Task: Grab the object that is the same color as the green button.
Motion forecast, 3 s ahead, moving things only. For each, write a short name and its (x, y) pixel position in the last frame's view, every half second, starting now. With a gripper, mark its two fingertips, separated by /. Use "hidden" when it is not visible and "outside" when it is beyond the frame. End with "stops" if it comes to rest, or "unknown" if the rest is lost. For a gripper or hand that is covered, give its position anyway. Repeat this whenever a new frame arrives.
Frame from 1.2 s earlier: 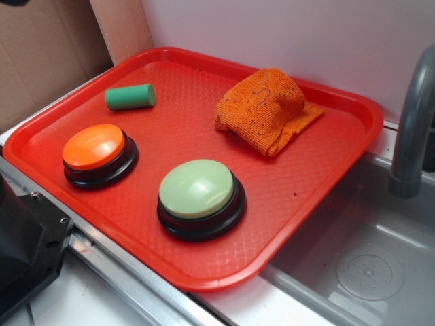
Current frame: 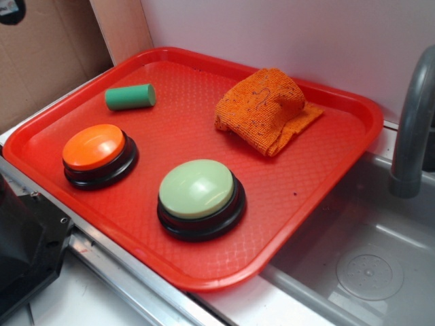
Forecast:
robot's right gripper: outside/(27, 16) (64, 1)/(60, 23) (112, 36)/(107, 59) (132, 73)/(123, 96) (139, 89)/(130, 114) (145, 96)/(138, 115) (139, 95)/(135, 108)

